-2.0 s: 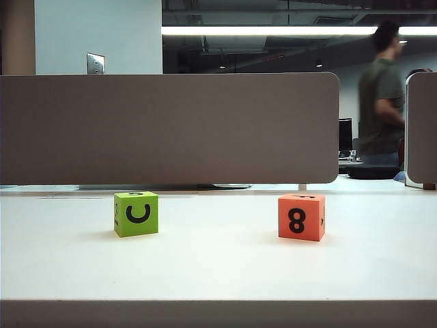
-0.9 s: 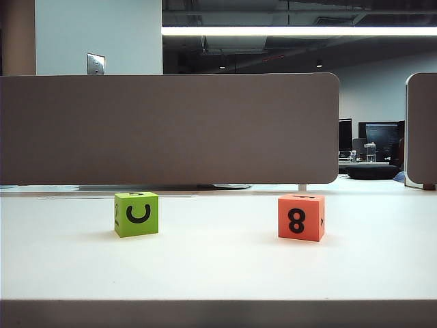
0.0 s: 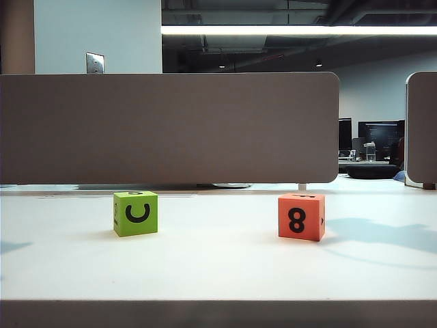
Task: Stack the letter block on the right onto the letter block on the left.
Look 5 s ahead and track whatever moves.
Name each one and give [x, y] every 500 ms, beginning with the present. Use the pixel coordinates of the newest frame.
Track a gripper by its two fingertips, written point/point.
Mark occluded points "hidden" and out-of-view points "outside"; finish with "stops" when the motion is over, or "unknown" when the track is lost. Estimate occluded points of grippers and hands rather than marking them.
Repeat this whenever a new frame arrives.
orange block with black 8: [302, 217] [302, 217] [302, 217] [302, 217] [302, 217] [283, 193] [237, 133] [178, 98] [152, 143] [142, 161] [137, 172]
robot's left gripper: outside [24, 5]/[24, 5] [23, 8]/[23, 8] [23, 8]/[23, 8] [23, 8]/[23, 8] outside outside outside outside outside outside
robot's right gripper: [325, 34]/[334, 36] [297, 125]/[349, 138] [274, 149]/[333, 169] [270, 188]/[332, 205] [272, 203]/[333, 218] [282, 218]/[322, 227] [218, 129]/[245, 144] [154, 105]/[182, 115] [124, 140]/[154, 145] [123, 162]/[153, 165] [113, 171]/[149, 175]

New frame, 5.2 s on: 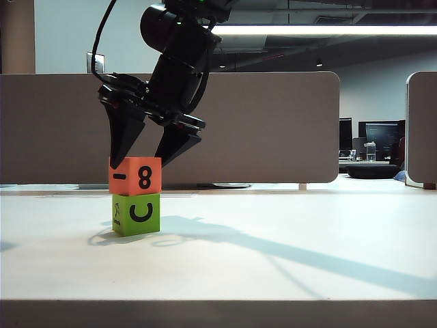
robot's left gripper: outside outside outside outside [13, 54]/[13, 54] [21, 90]/[21, 90] [15, 94]/[15, 94] [7, 128]/[7, 128] outside outside outside
robot's right gripper: [110, 171]/[151, 175] [120, 105]/[164, 120] outside outside outside [311, 74]/[312, 74] [364, 9]/[365, 10] outside outside [430, 140]/[431, 140] outside

